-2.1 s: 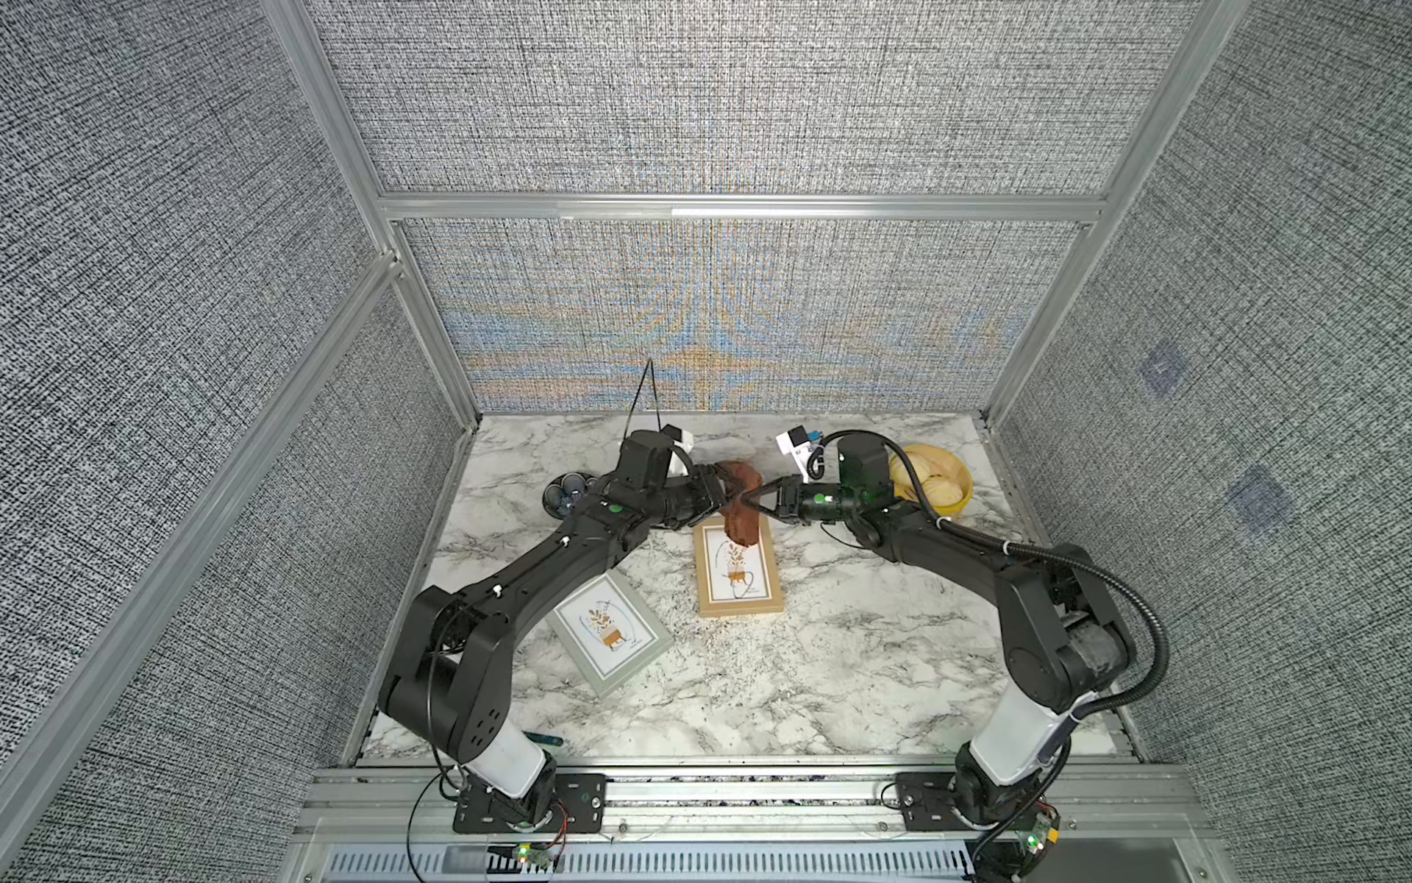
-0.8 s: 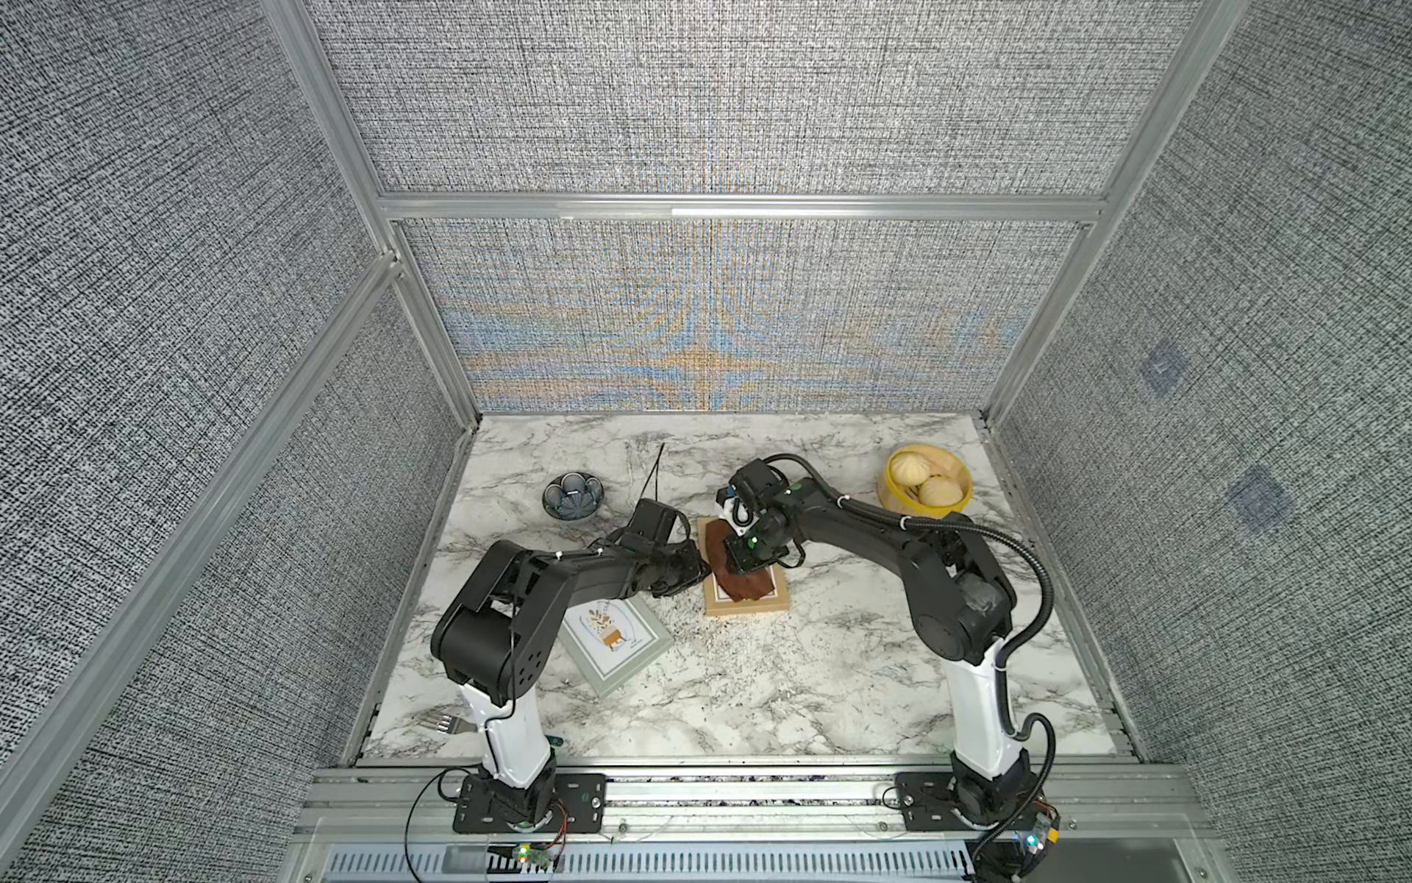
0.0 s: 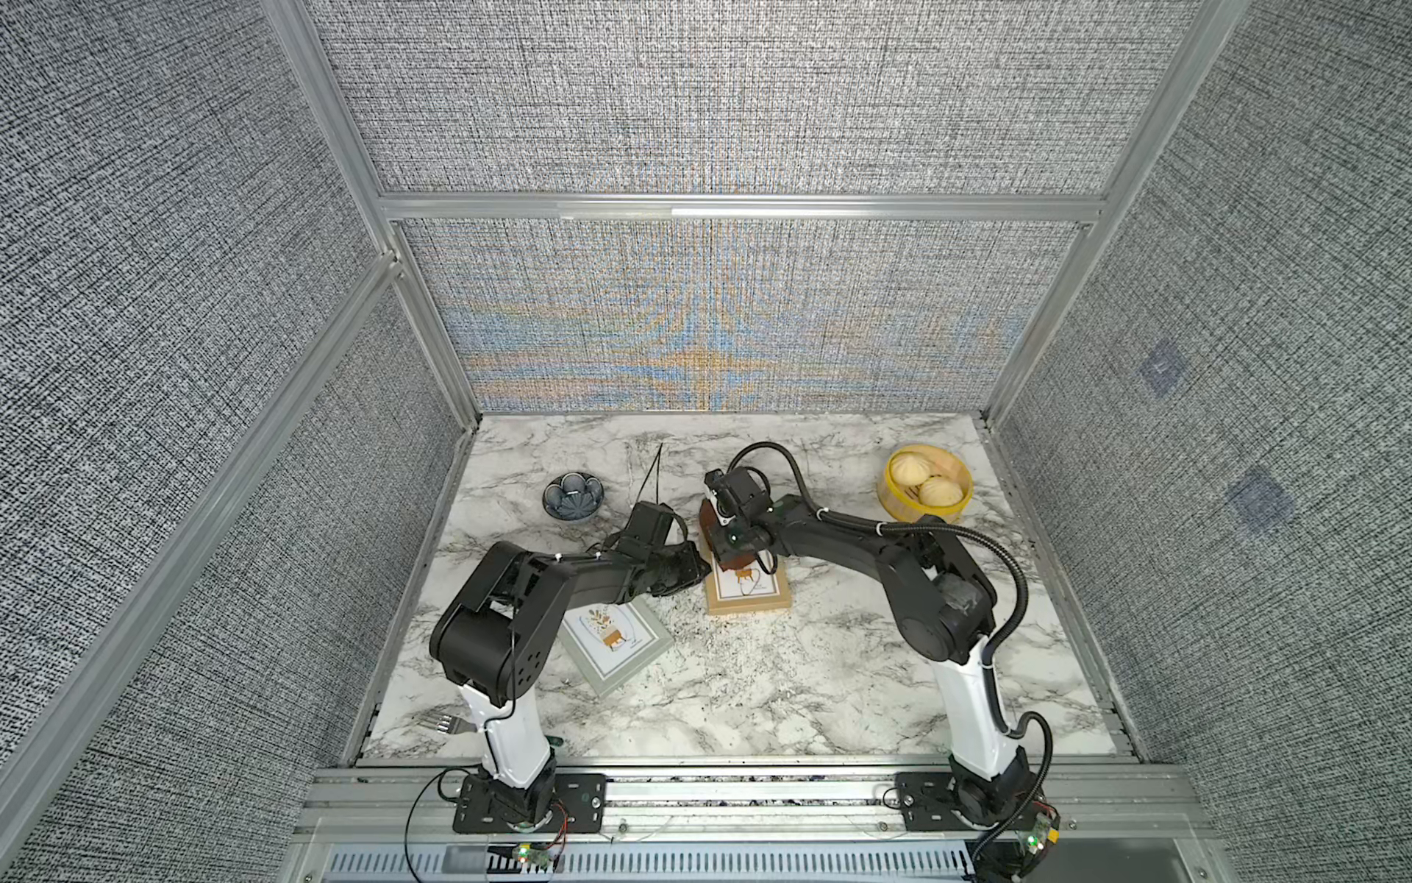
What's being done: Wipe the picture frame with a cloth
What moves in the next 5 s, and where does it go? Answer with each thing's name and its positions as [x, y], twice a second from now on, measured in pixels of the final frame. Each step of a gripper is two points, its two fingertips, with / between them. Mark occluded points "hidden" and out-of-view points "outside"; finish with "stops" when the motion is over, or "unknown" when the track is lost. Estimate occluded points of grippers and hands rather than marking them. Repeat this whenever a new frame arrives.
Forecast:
brown cloth: [726, 536] [726, 539] [755, 523] [735, 528] [763, 539] [758, 548] [752, 565] [747, 583] [746, 587] [758, 580] [758, 548]
robot's right gripper: [721, 540]/[724, 538] [723, 541]/[725, 541] [757, 526]/[759, 526] [734, 529]/[737, 529] [761, 549]/[764, 549] [758, 546]/[760, 545] [761, 587]/[763, 586] [738, 590]/[740, 588] [754, 590]/[756, 589] [765, 595]/[767, 593] [760, 533]/[762, 532]

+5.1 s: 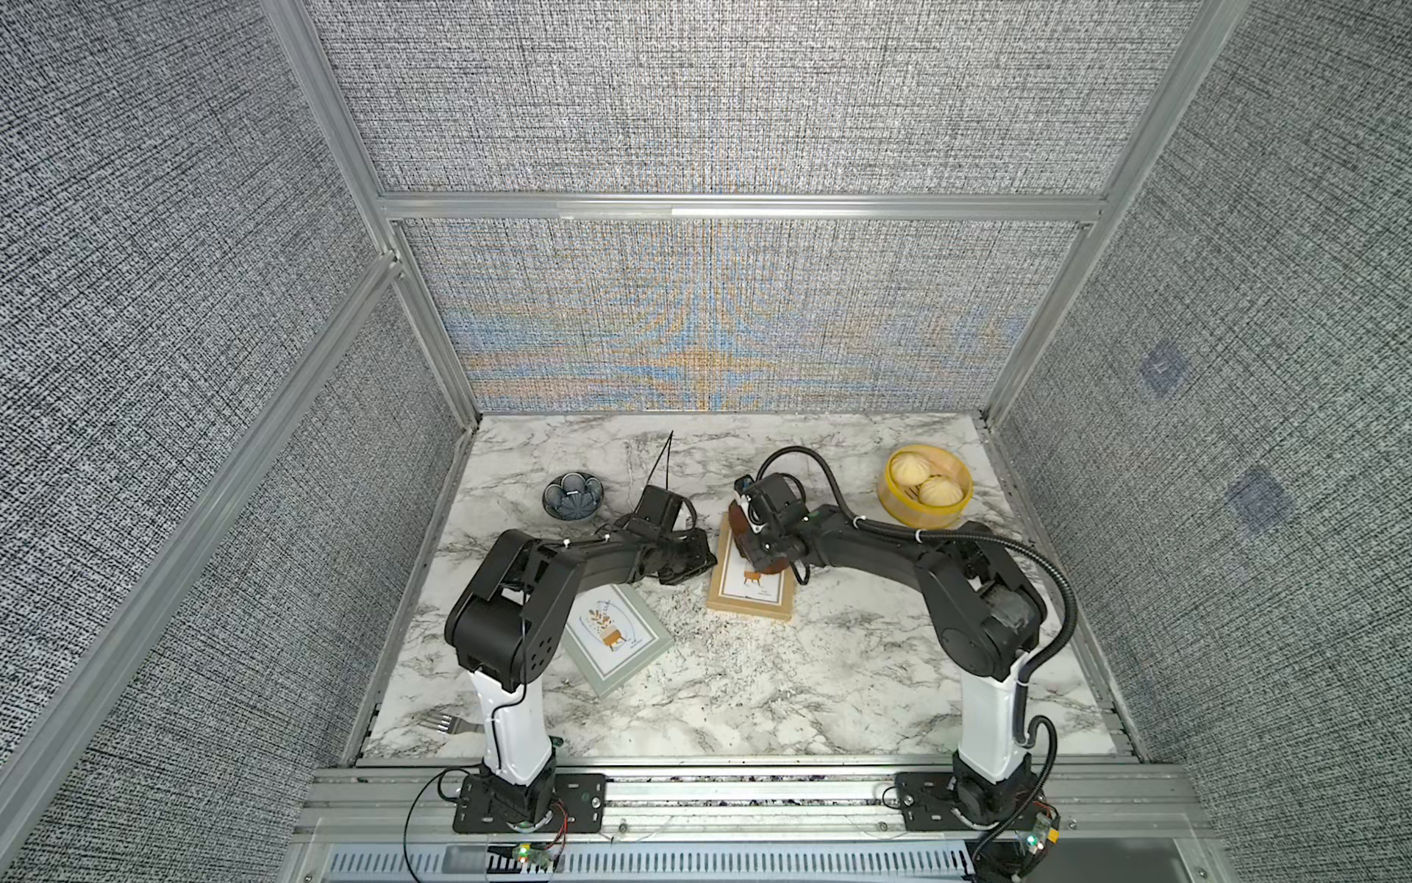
brown cloth: [757, 541] [753, 552] [754, 570] [753, 549] [766, 518] [756, 517] [761, 531] [748, 538] [772, 542] [836, 547] [860, 581]
robot's left gripper: [711, 571]/[712, 570] [710, 570]/[712, 569] [710, 570]/[711, 570] [710, 570]/[712, 569] [710, 570]/[711, 569] [710, 569]/[712, 568] [709, 570]/[712, 569] [709, 570]/[711, 569] [711, 570]/[713, 569] [707, 561]/[717, 556] [693, 544]/[716, 535]
robot's right gripper: [756, 541]/[758, 539] [758, 574]/[760, 572] [755, 566]/[757, 564] [751, 556]/[753, 555] [761, 524]/[764, 523] [762, 510]/[765, 510] [755, 537]/[757, 537] [747, 543]/[749, 542] [777, 550]/[779, 550] [835, 548]/[838, 548] [847, 578]/[880, 583]

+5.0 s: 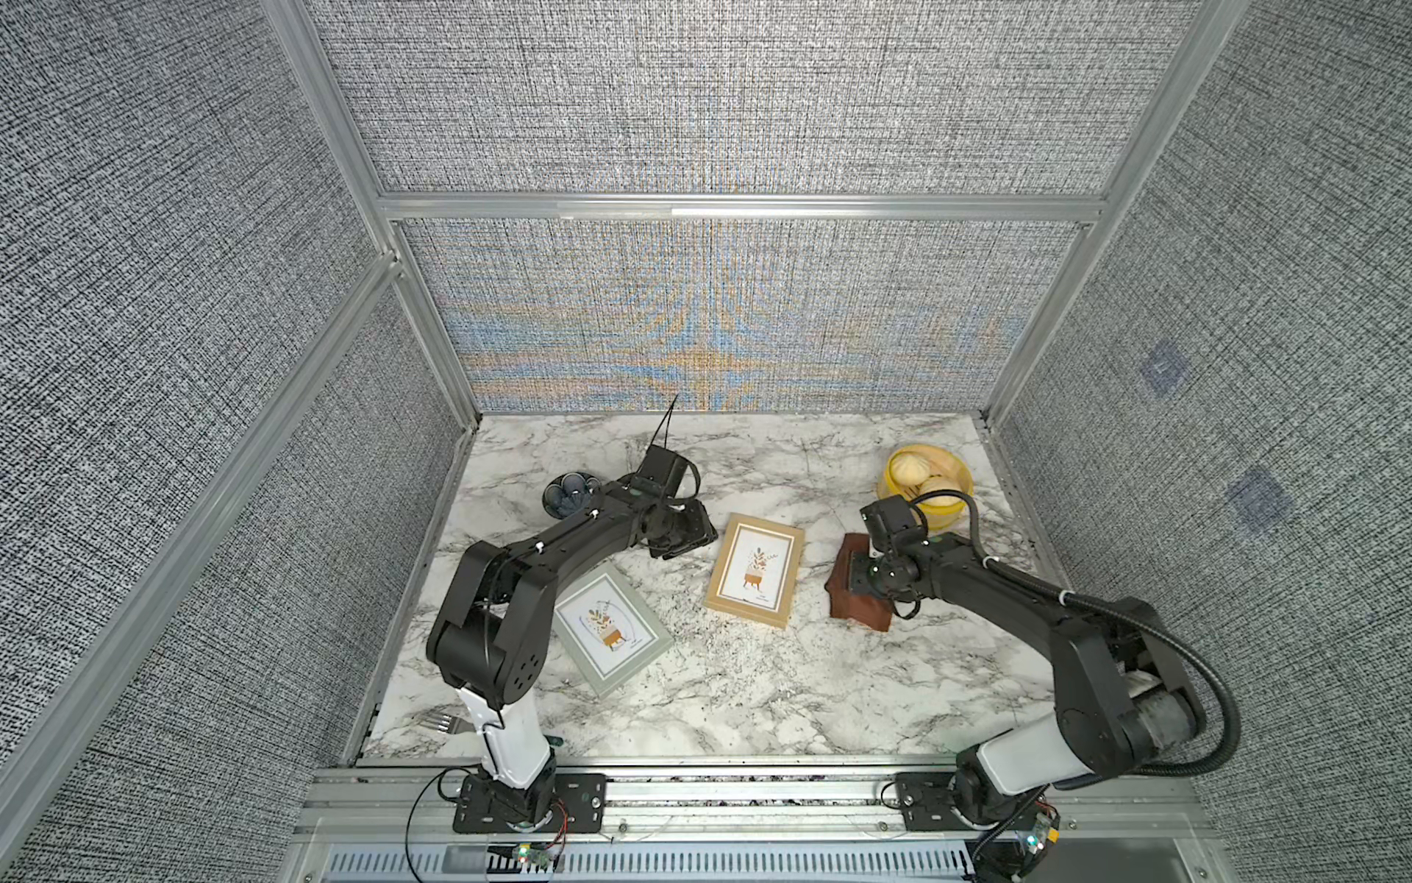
wooden picture frame: [755, 570] [755, 570] [755, 570] [755, 570] [755, 570] [755, 570] [755, 570] [754, 569] [746, 563] [728, 541] [726, 510]
robot's left gripper: [693, 544]/[716, 535] [664, 557]/[704, 542] [705, 540]/[744, 534] [834, 554]/[851, 557] [858, 552]/[858, 552] [840, 555]/[860, 559] [725, 543]/[770, 544] [685, 568]/[729, 562] [698, 580]/[734, 572] [695, 572]/[727, 561] [691, 534]/[722, 522]
robot's right gripper: [847, 578]/[880, 583] [851, 545]/[903, 553] [856, 534]/[907, 546] [854, 535]/[892, 553] [868, 518]/[901, 537] [894, 499]/[929, 519] [826, 524]/[854, 541] [771, 566]/[797, 583] [757, 576]/[784, 592] [739, 538]/[767, 550] [733, 514]/[760, 525]

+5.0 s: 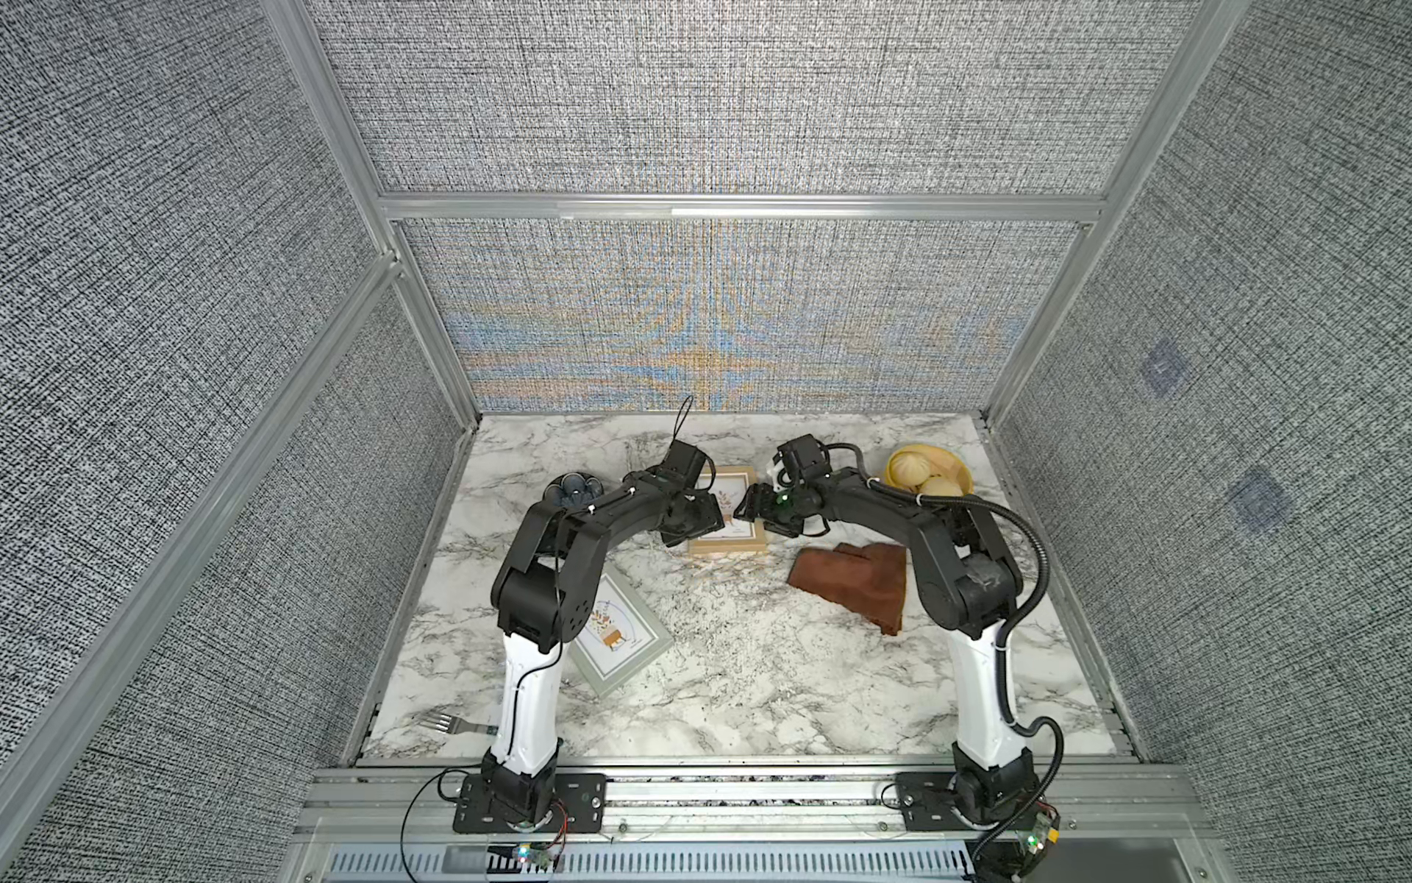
grey-green picture frame: [609, 629] [609, 629] [609, 629] [609, 629] [610, 629] [618, 629] [640, 625] [699, 621] [722, 618] stops
robot's left gripper: [691, 534]/[722, 522] [688, 516]/[722, 503] [603, 557]/[651, 538] [522, 661]/[569, 623] [550, 652]/[593, 613] [569, 645]/[610, 608] [595, 638]/[633, 608] [665, 612]/[701, 591] [681, 619]/[714, 598] [663, 620]/[706, 598] [647, 611]/[696, 593]
robot's right gripper: [733, 514]/[760, 525] [738, 498]/[770, 512] [722, 521]/[759, 524] [629, 583]/[662, 577] [622, 607]/[647, 600] [630, 611]/[651, 605] [650, 613]/[671, 607] [722, 633]/[745, 630] [758, 599]/[786, 598] [824, 565]/[877, 560] [851, 580]/[883, 586]

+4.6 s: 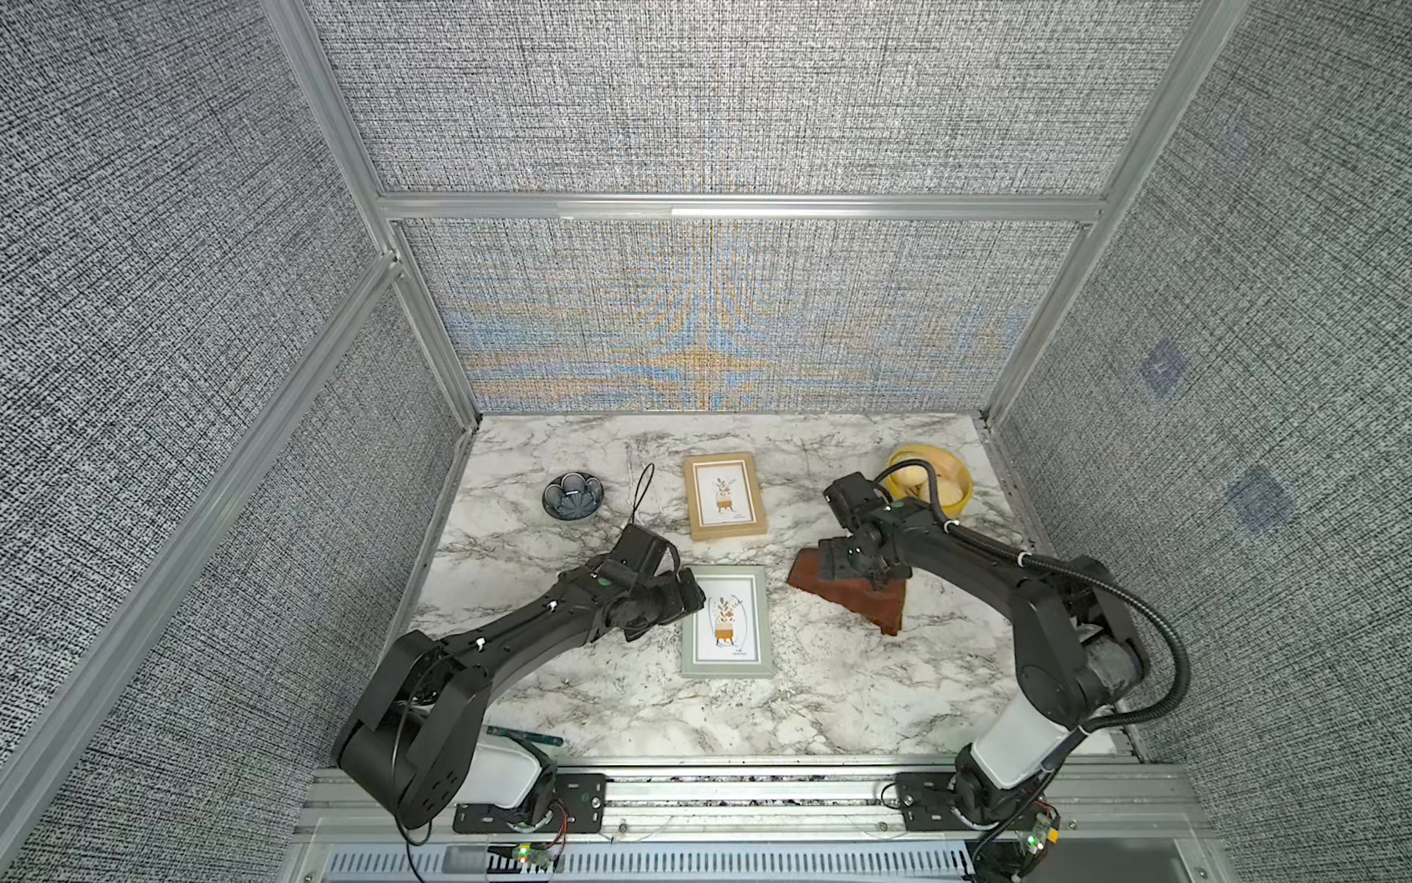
brown cloth: [854, 583] [856, 581] [838, 579] [797, 595] [784, 592] [783, 594] [791, 610] [778, 609] [758, 593] [775, 623] [760, 579]
robot's left gripper: [658, 618]/[703, 597] [648, 610]/[697, 591] [664, 599]/[703, 587] [675, 609]/[696, 602] stops
robot's right gripper: [831, 568]/[884, 566] [855, 579]/[879, 584] [855, 558]/[858, 558] [785, 591]/[787, 590] [766, 586]/[769, 585] [765, 587]/[767, 586] [775, 620]/[777, 618] [759, 592]/[761, 591] [750, 581]/[753, 580] [770, 630]/[772, 629] [751, 567]/[753, 567]

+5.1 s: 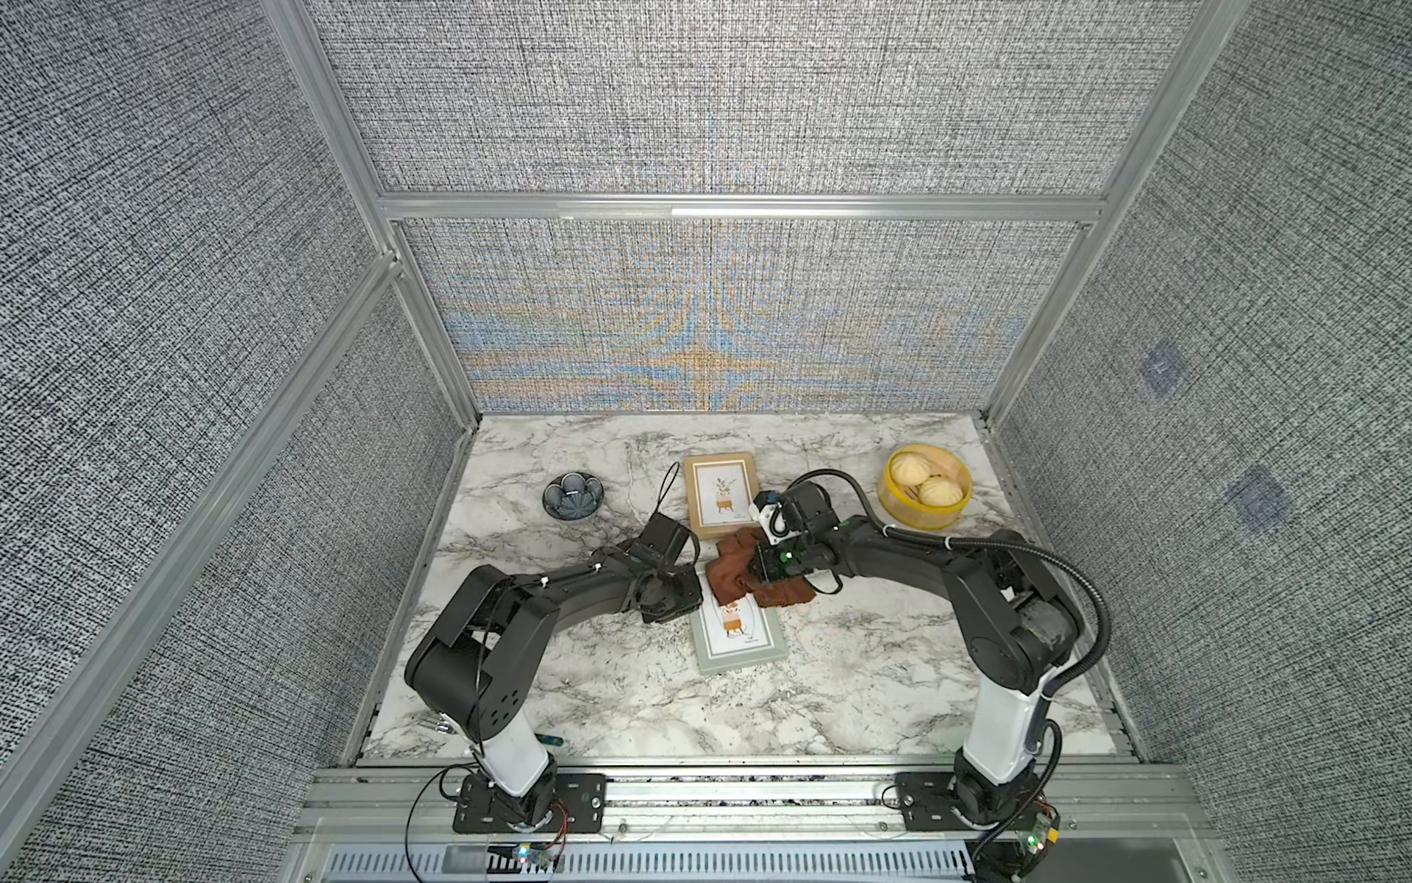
brown cloth: [757, 570] [767, 616] [764, 572] [765, 596] [761, 574] [763, 572] [768, 609] [769, 598] [768, 593] [761, 637] [723, 655]
robot's right gripper: [751, 570]/[753, 570] [767, 640]/[769, 639] [753, 561]/[756, 561] [768, 625]/[770, 625] [757, 574]/[760, 574] [755, 559]/[757, 559] [777, 642]/[779, 641] [758, 574]/[760, 574] [770, 604]/[772, 603] [763, 642]/[765, 640] [707, 651]/[709, 649]

